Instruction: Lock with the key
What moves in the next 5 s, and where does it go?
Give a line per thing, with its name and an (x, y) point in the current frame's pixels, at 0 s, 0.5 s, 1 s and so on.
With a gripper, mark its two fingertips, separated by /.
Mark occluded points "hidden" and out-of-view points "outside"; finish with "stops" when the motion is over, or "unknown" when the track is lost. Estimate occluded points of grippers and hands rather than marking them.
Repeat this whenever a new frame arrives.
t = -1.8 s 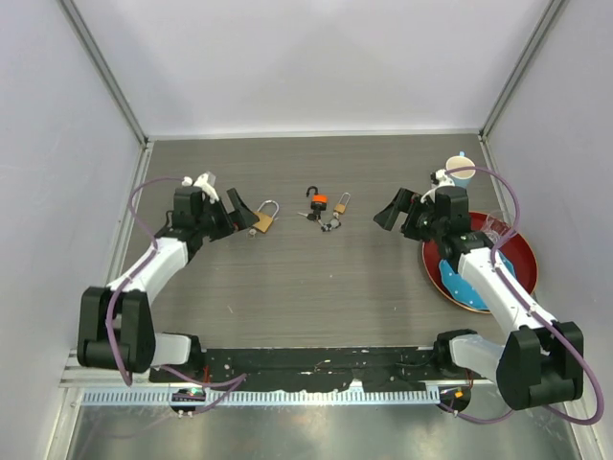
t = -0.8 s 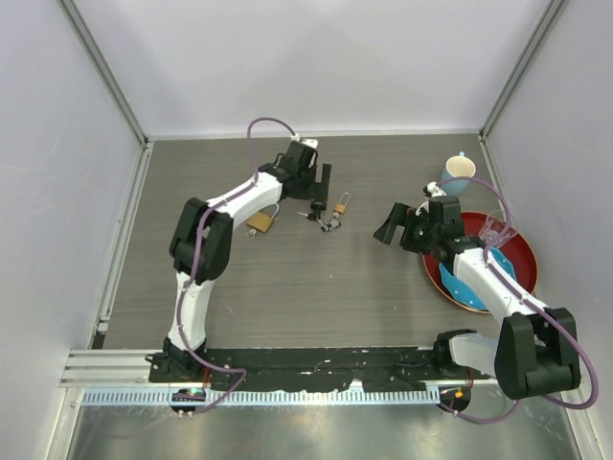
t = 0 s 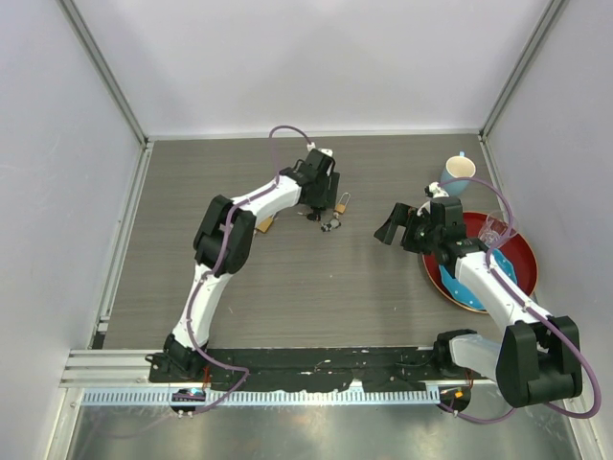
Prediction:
orange and black padlock: (318, 199) (318, 199) hidden hidden hidden (303, 240) (305, 252) (307, 257) (308, 259) (314, 258) (322, 252)
black-headed keys on ring: (310, 215) (310, 215) (311, 215) (307, 221) (294, 236) hidden (283, 275) (286, 279) (289, 280) (294, 273) hidden
robot's left gripper: (311, 202)/(332, 205) (319, 198)/(331, 200) (312, 203)/(330, 206) (311, 206)/(326, 209) (299, 202)/(314, 207) (295, 245)/(307, 253) (301, 254)/(310, 263) (304, 255)/(313, 264) (303, 259)/(312, 268) (293, 230)/(316, 247) (307, 223)/(324, 245)
robot's right gripper: (376, 235)/(404, 243) (376, 235)/(403, 243) (376, 234)/(403, 242) (375, 233)/(402, 241) (371, 231)/(395, 235) (347, 240)/(361, 235) (316, 251)/(326, 243) (314, 251)/(318, 246) (314, 250)/(315, 249) (323, 250)/(324, 250) (335, 245)/(335, 246)

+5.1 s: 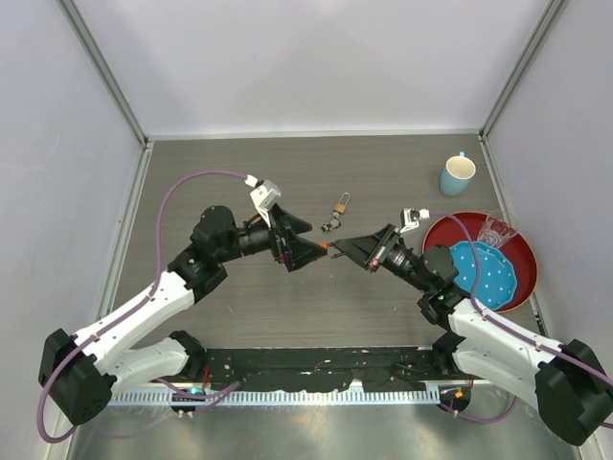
orange and black padlock: (324, 250) (326, 244) (320, 243) (314, 241) (307, 240) (302, 245) (301, 246) (299, 248) (306, 242) stops
black-headed keys on ring: hidden hidden hidden hidden (283, 251) (274, 257) (274, 259) (271, 260) (274, 255) hidden (284, 253)
robot's left gripper: (312, 226)/(326, 248) (319, 236)/(328, 249) (326, 239)/(328, 243) (323, 235)/(327, 239) (305, 234)/(308, 236) (296, 237)/(298, 240) (298, 241)/(299, 243) (298, 243)/(299, 245) (297, 245)/(298, 251) (296, 238)/(297, 250) (309, 243)/(310, 249)
robot's right gripper: (336, 242)/(336, 243) (339, 236)/(339, 237) (340, 235)/(339, 236) (343, 225)/(353, 231) (339, 238)/(360, 236) (323, 250)/(332, 241) (314, 246)/(318, 240) (305, 248)/(305, 247) (314, 244)/(314, 243) stops

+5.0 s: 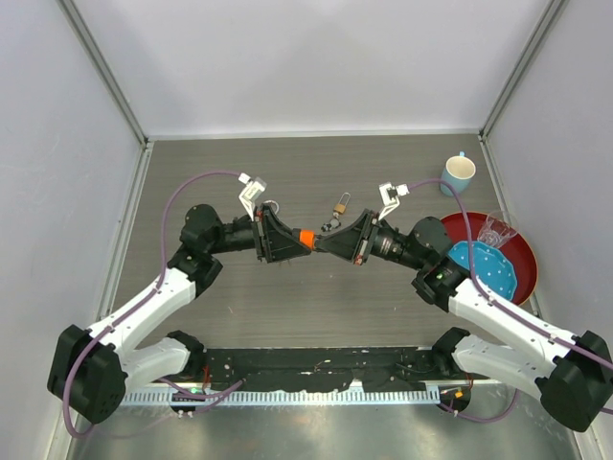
orange and black padlock: (308, 240) (308, 237) (308, 240) (308, 246) (307, 248) (307, 247) (307, 246) (311, 243) (313, 249) (312, 251) (300, 253)
black-headed keys on ring: (284, 253) (286, 253) (284, 257) (284, 261) (284, 262) (284, 259) (284, 257) hidden hidden hidden (278, 270)
robot's left gripper: (310, 244)/(310, 249) (310, 241)/(311, 245) (307, 244)/(309, 247) (305, 251)/(307, 254) (306, 254)/(307, 257) (305, 253)/(306, 256) (307, 251)/(308, 254) (312, 248)/(313, 251) (320, 250)/(323, 254) (314, 254)/(318, 259) (303, 256)/(307, 260)
robot's right gripper: (316, 241)/(317, 241) (317, 240)/(320, 237) (325, 240)/(341, 233) (325, 253)/(331, 244) (324, 254)/(327, 250) (322, 250)/(323, 249) (320, 249)/(321, 248) (319, 248)/(319, 247) (319, 262)/(320, 261) (322, 258)/(323, 257) (324, 236)/(334, 230)

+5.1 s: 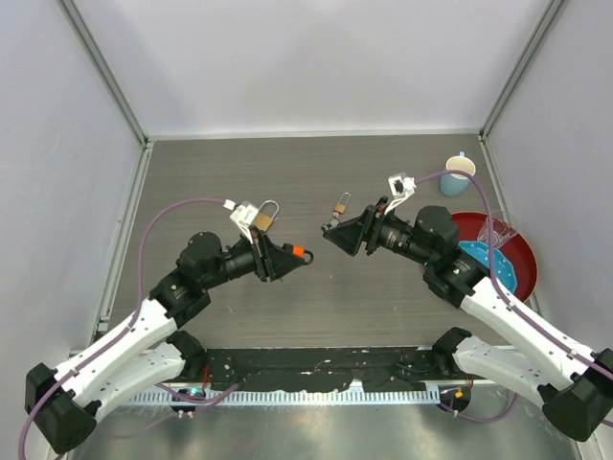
orange and black padlock: (298, 253) (286, 244) (286, 237) (286, 235) (286, 236) (298, 250) (309, 269) (311, 271) (312, 270) (309, 253) (308, 245)
black-headed keys on ring: (278, 270) hidden (274, 259) hidden hidden hidden (294, 290) (289, 296) (294, 295) (297, 276) (300, 274)
robot's left gripper: (298, 255)/(303, 258) (288, 244)/(292, 246) (289, 235)/(292, 237) (292, 235)/(294, 237) (288, 235)/(292, 238) (270, 230)/(293, 249) (297, 254)/(313, 277) (308, 270)/(316, 285) (312, 274)/(315, 279) (308, 254)/(312, 258) (310, 243)/(313, 248)
robot's right gripper: (325, 232)/(338, 225) (317, 236)/(329, 233) (302, 237)/(303, 235) (294, 228)/(294, 227) (296, 227)/(297, 226) (307, 248)/(309, 247) (309, 264)/(311, 262) (310, 261)/(311, 259) (310, 257)/(315, 250) (313, 233)/(333, 218) (304, 234)/(309, 223)

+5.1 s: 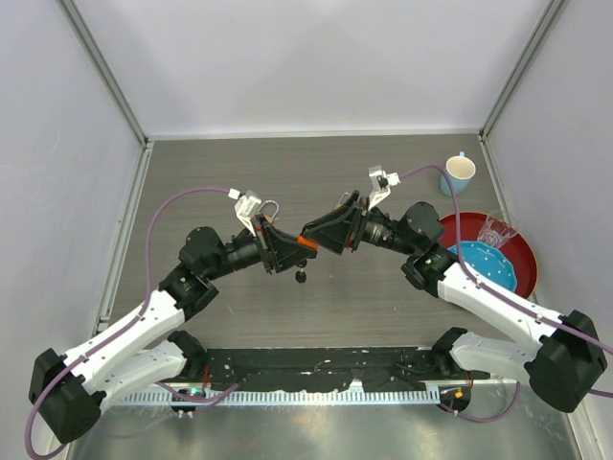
orange and black padlock: (307, 243) (308, 244) (309, 246) (310, 247) (310, 246) (310, 246) (311, 244) (312, 238) (314, 232) (323, 218) (326, 239)
black-headed keys on ring: (301, 273) (304, 273) (305, 275) (307, 273) (308, 273) (309, 273) (309, 276) (308, 282) (308, 288) (306, 293) (306, 282)
robot's left gripper: (311, 244)/(314, 248) (313, 245)/(315, 249) (304, 238)/(315, 251) (300, 255)/(312, 273) (310, 266)/(316, 282) (314, 280)/(314, 280) (313, 284)/(313, 285) (312, 291)/(312, 292) (310, 291)/(310, 292) (309, 298)/(309, 299) (315, 287)/(316, 288)
robot's right gripper: (304, 233)/(308, 224) (301, 230)/(302, 229) (302, 236)/(302, 234) (303, 235)/(304, 234) (303, 234)/(305, 233) (304, 233)/(305, 231) (304, 234)/(305, 232) (302, 239)/(303, 237) (307, 224)/(309, 223) (320, 203)/(322, 203) (323, 230)/(325, 230)

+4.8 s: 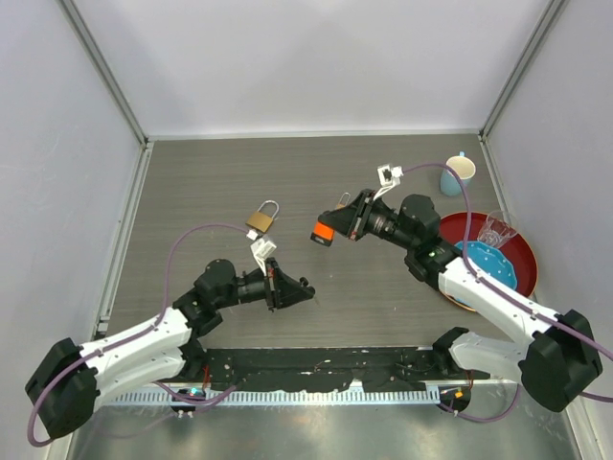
orange and black padlock: (325, 230) (328, 253) (319, 264) (302, 269) (295, 271) stops
black-headed keys on ring: (308, 287) (302, 274) (289, 268) (277, 268) (271, 268) (269, 271) (272, 273) (277, 276) stops
robot's left gripper: (311, 292)/(312, 292) (312, 276)/(312, 276) (284, 260)/(286, 260) (273, 258)/(274, 258) (273, 264)/(274, 264) (273, 266)/(274, 266) (273, 268)/(274, 268) (280, 272)/(282, 272) (274, 270)/(287, 270) (268, 257)/(284, 257) (257, 254)/(278, 254)
robot's right gripper: (321, 216)/(323, 216) (327, 247)/(329, 247) (315, 259)/(317, 259) (289, 263)/(291, 263) (286, 264)/(293, 265) (288, 258)/(302, 259) (294, 252)/(315, 252) (297, 261)/(314, 262) (294, 262)/(306, 263) (291, 262)/(303, 263) (297, 247)/(317, 248)

